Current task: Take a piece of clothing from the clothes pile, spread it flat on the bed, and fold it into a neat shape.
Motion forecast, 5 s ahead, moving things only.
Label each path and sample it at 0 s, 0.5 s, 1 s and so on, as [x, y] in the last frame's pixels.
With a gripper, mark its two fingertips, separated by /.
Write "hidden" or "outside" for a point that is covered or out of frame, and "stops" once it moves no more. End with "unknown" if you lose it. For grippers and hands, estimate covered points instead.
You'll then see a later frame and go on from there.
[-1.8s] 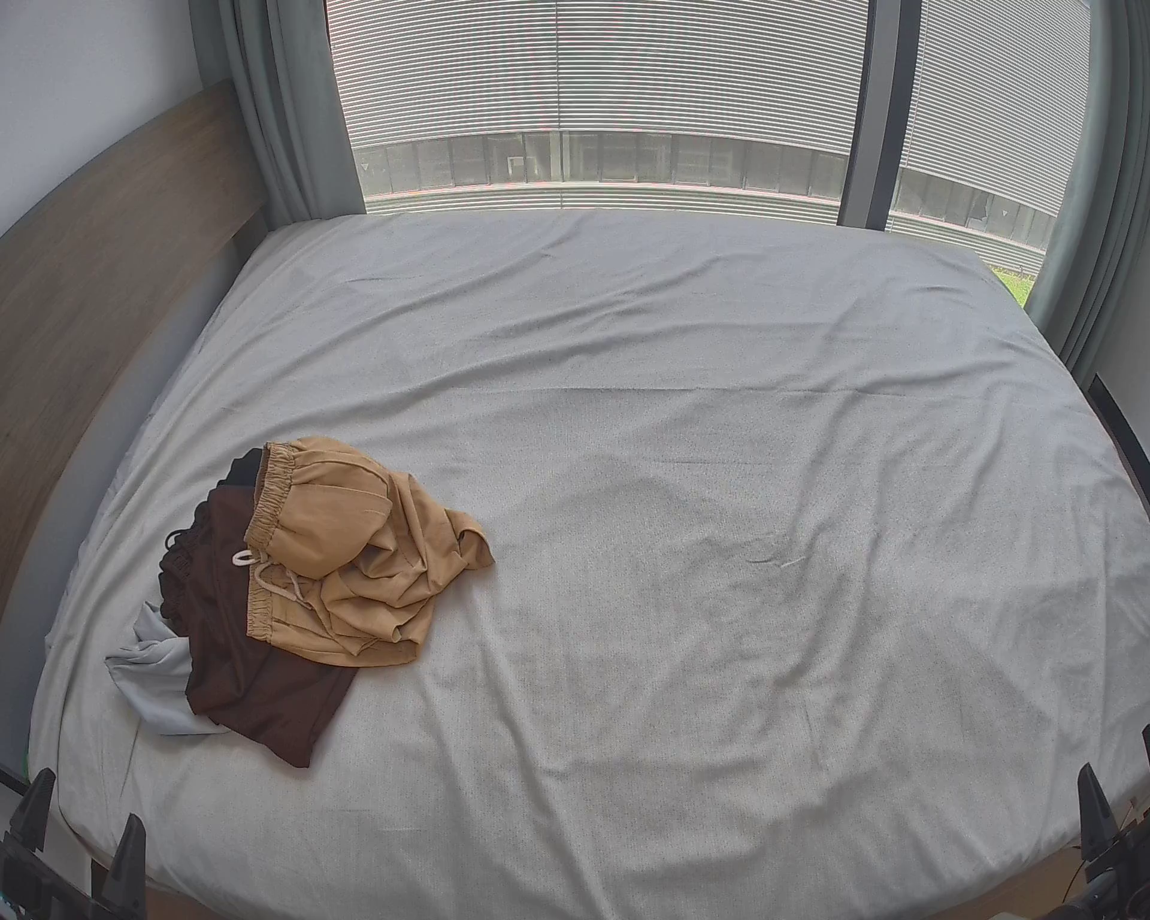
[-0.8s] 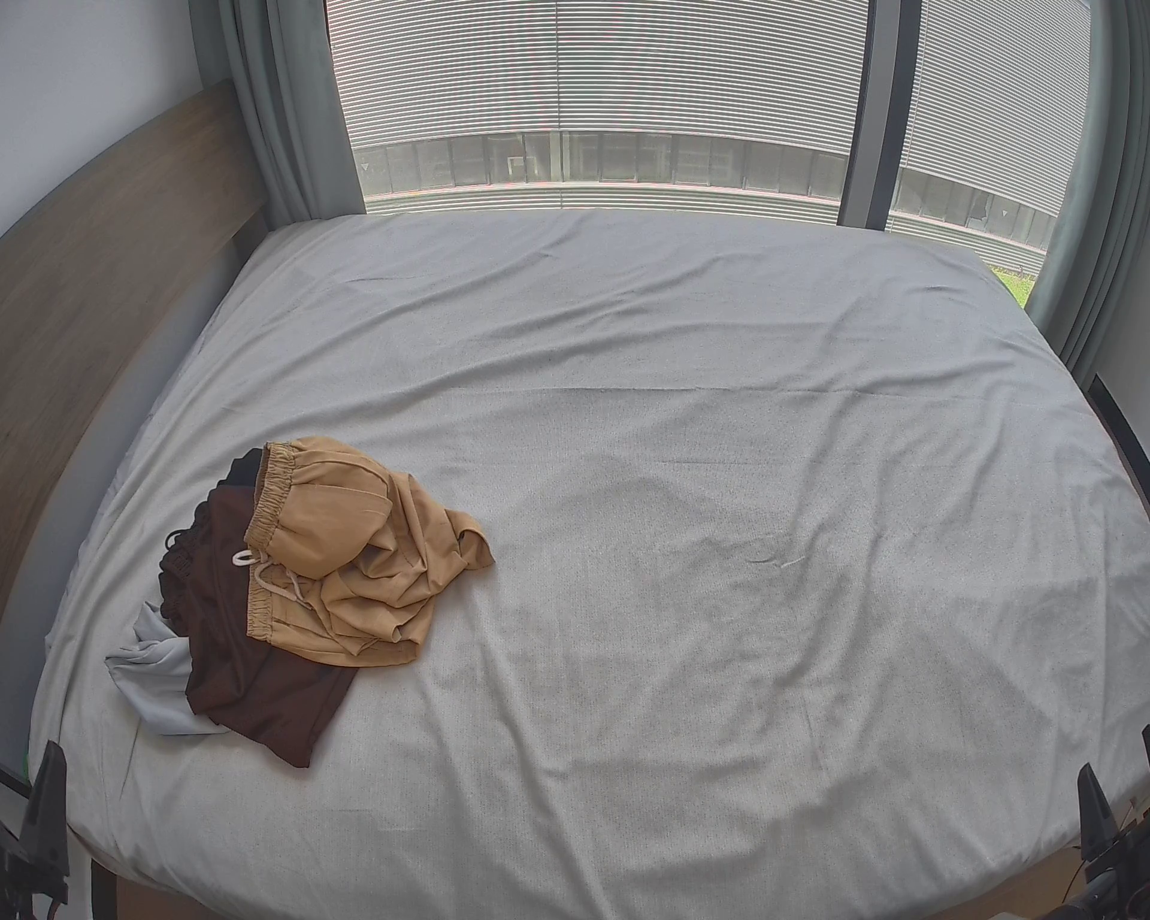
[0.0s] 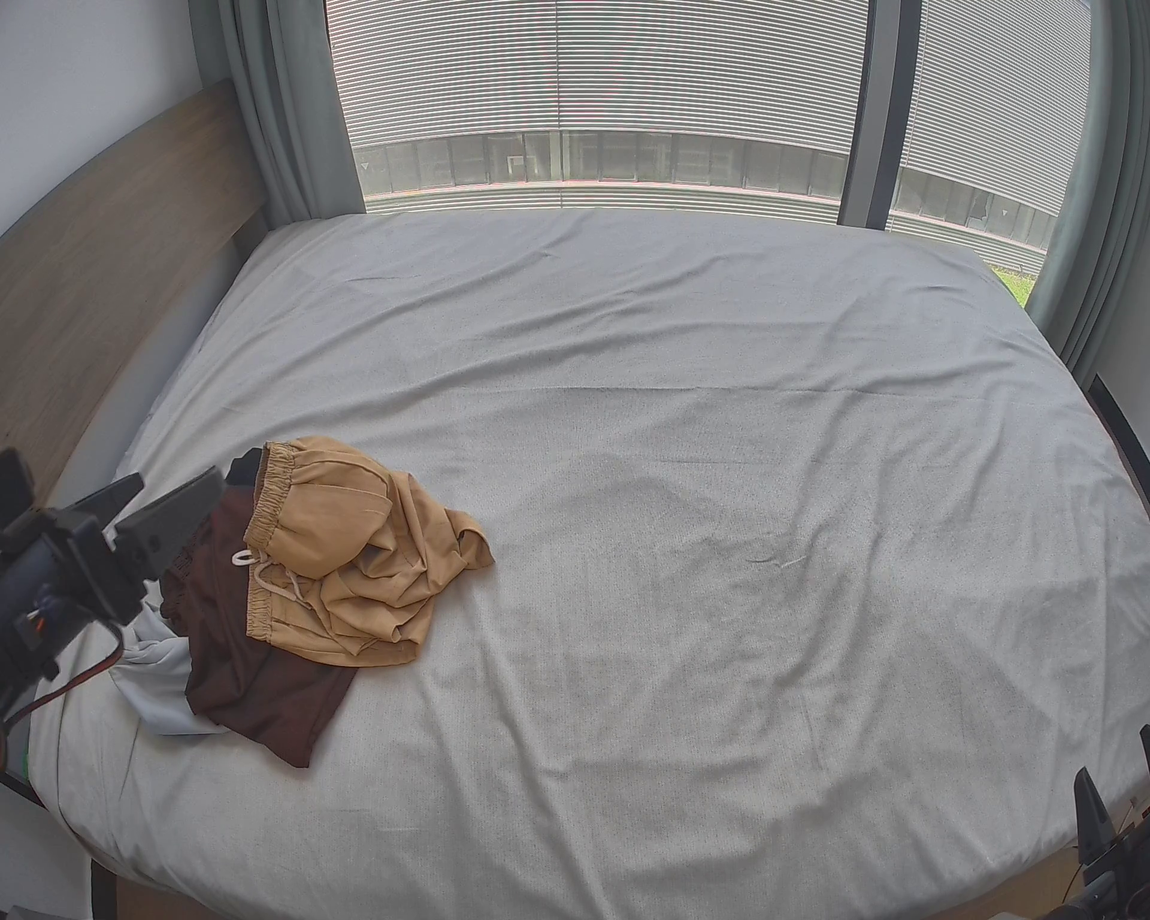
robot's left gripper: [140, 474]/[215, 471] [189, 490]/[258, 476] [205, 479]/[273, 461] [216, 471]/[280, 451] [237, 471]/[298, 453] [253, 465]/[312, 447] [277, 477]/[332, 457] [292, 481]/[338, 465] [319, 487]/[323, 486] [319, 469]/[321, 466] [352, 448]/[353, 443]

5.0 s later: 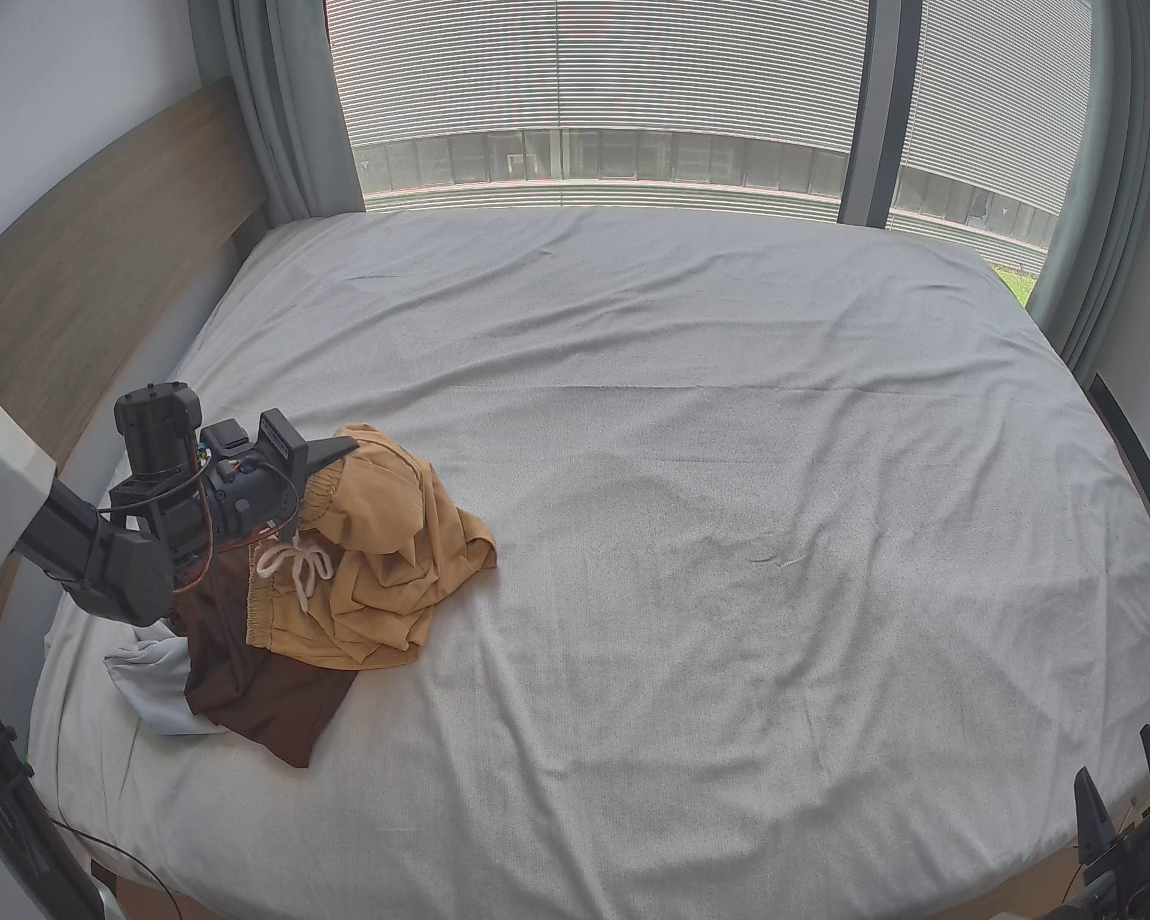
tan drawstring shorts: [367, 555] [392, 539] [435, 535] [505, 529] [602, 533] [677, 540] [741, 522] [760, 528] [703, 566] [647, 579] [602, 593]
robot's left gripper: [352, 448]/[353, 443] [414, 386]/[414, 380] [470, 375]/[471, 368] [514, 311]/[513, 302] [619, 235]/[619, 224] [748, 239]/[747, 228] [858, 232]/[858, 220] [855, 172]/[852, 159] [742, 322]/[742, 313] [589, 365]/[590, 359] [459, 396]/[460, 391]

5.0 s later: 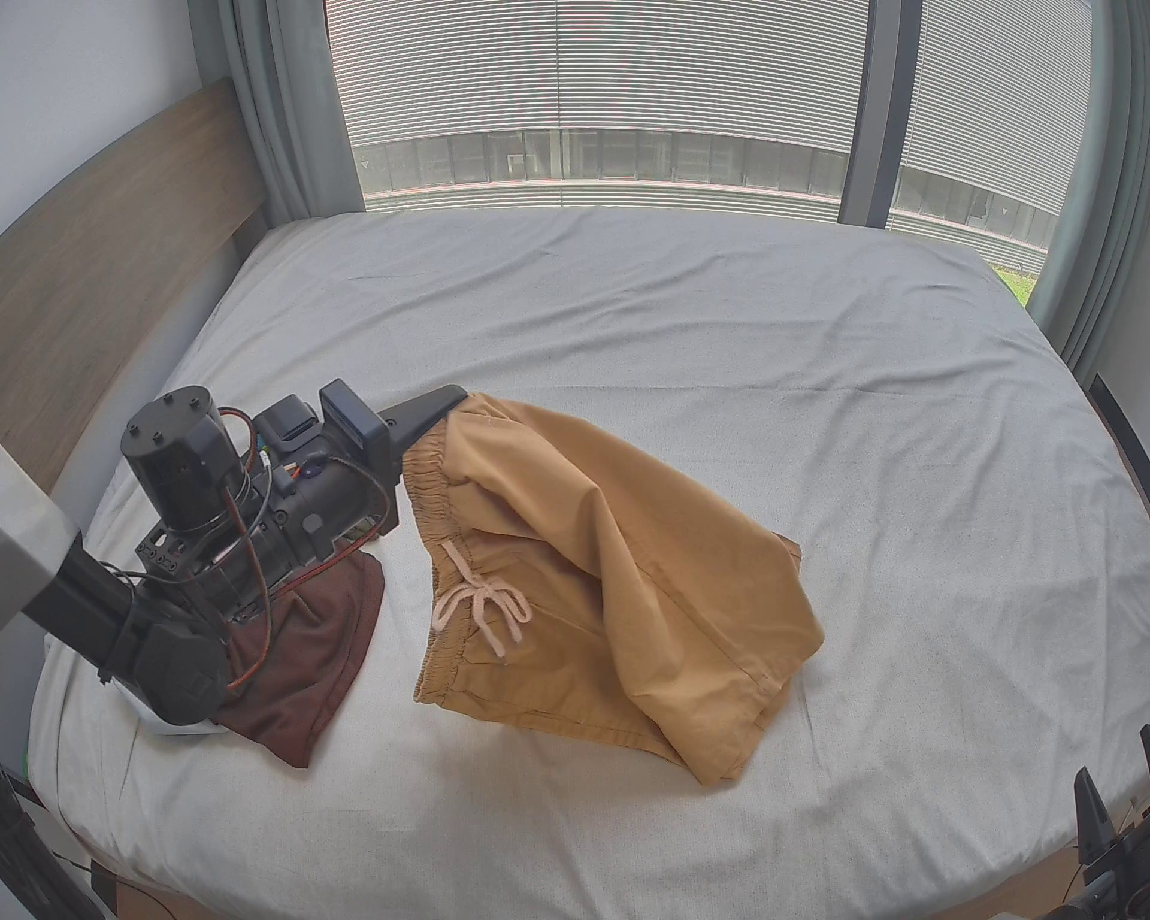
tan drawstring shorts: [602, 593] [588, 606] [588, 619] stops
robot's left gripper: [459, 396]/[460, 391] [420, 442]/[421, 437] [413, 496]/[415, 493] [405, 510]/[407, 508] [405, 515]/[407, 512] [404, 512]/[406, 509] stops
robot's right gripper: [1086, 765]/[1146, 725] [1086, 765]/[1146, 724] [1085, 766]/[1146, 725] [1086, 765]/[1146, 724] outside [1109, 396]/[1113, 410] [861, 431]/[900, 448] [792, 552]/[833, 567] [760, 610]/[801, 617] [740, 663]/[784, 672] [726, 677]/[768, 690]

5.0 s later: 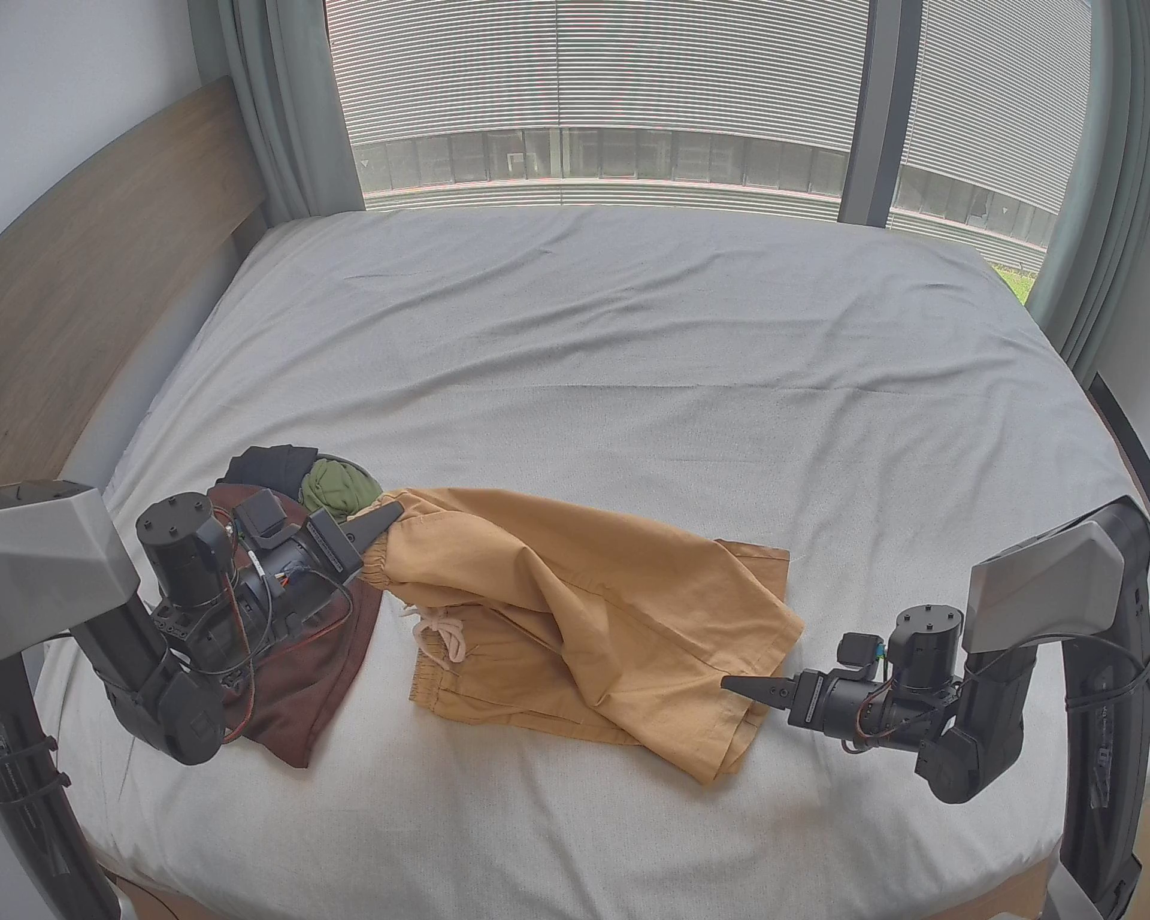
tan drawstring shorts: [588, 623] [588, 623] [588, 623] [588, 623] [577, 618] [576, 611] [577, 605] [587, 595] [592, 590] [597, 585] [601, 580]
robot's left gripper: [395, 509]/[398, 507] [396, 510]/[398, 507] [396, 511]/[398, 508] [396, 511]/[398, 508] [370, 501]/[372, 499] [336, 486]/[338, 483] [338, 485]/[340, 483] [352, 488]/[354, 485] stops
robot's right gripper: [726, 677]/[768, 690] [703, 666]/[743, 681] [676, 652]/[716, 666] [687, 656]/[702, 662] [719, 617]/[721, 618] [754, 571]/[755, 572] [771, 532]/[773, 533] [792, 490]/[794, 491] [801, 477]/[802, 478] [818, 459]/[819, 460] [833, 447]/[834, 448]

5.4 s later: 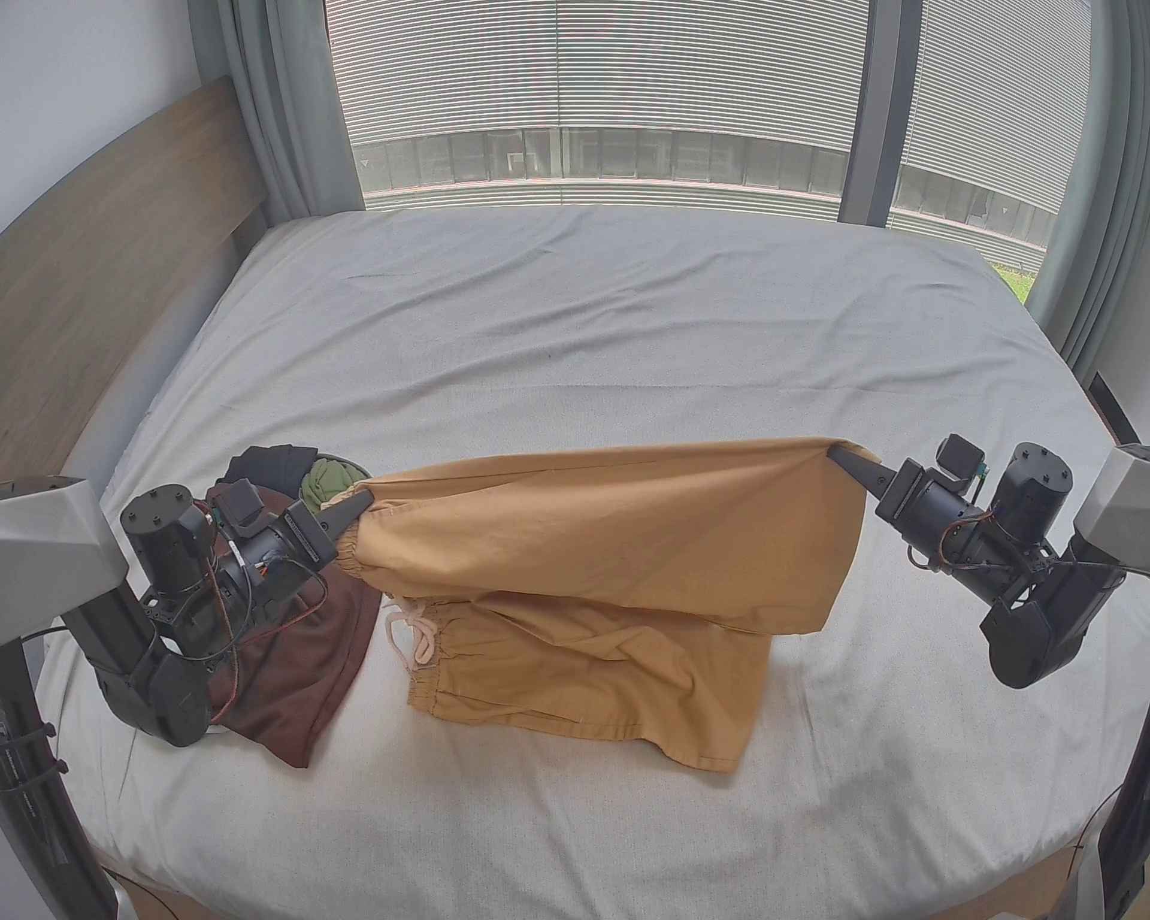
tan drawstring shorts: [602, 580] [596, 571] [590, 561] [585, 555] [585, 555] [589, 555] [589, 568] [586, 592] stops
robot's left gripper: [362, 496]/[364, 494] [347, 460]/[350, 458] [349, 431]/[352, 428] [358, 417]/[360, 415] [369, 415]/[371, 413] [377, 419]/[380, 417] [378, 417]/[394, 403] [375, 438]/[416, 401] [369, 464]/[412, 427] [371, 514]/[417, 485] [371, 516]/[417, 487]
robot's right gripper: [836, 446]/[838, 447] [832, 422]/[834, 423] [821, 396]/[822, 397] [798, 393]/[800, 394] [784, 394]/[786, 395] [791, 389]/[792, 389] [802, 377]/[809, 382] [801, 386]/[833, 404] [796, 455]/[832, 470] [771, 569]/[816, 567] [735, 616]/[782, 609]

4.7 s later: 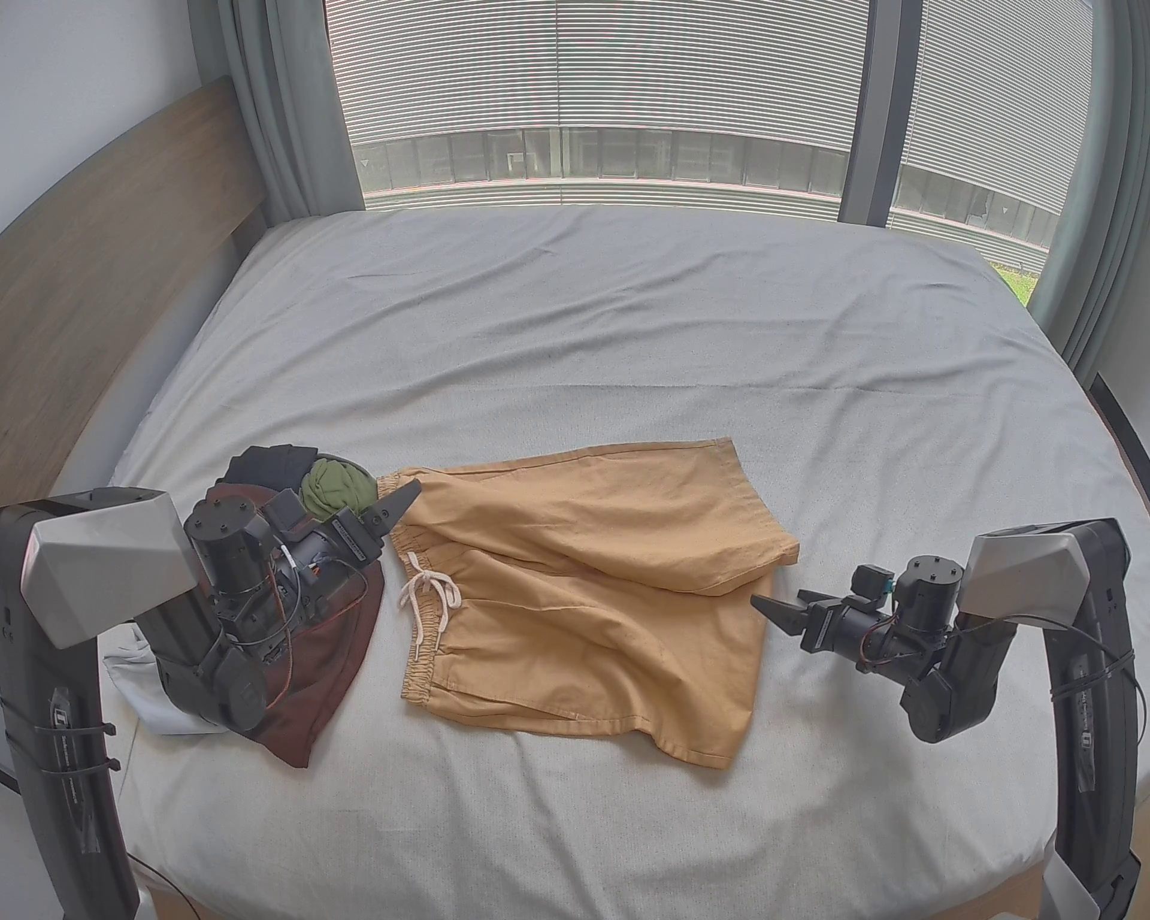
robot's right gripper: [756, 593]/[802, 589] [728, 624]/[776, 617] [728, 640]/[767, 634] [747, 660]/[750, 660] [742, 667]/[744, 666] [717, 642]/[720, 642] [667, 646]/[670, 645] [637, 667]/[640, 666] [640, 670]/[686, 654] [702, 718]/[750, 710] [653, 731]/[700, 723]

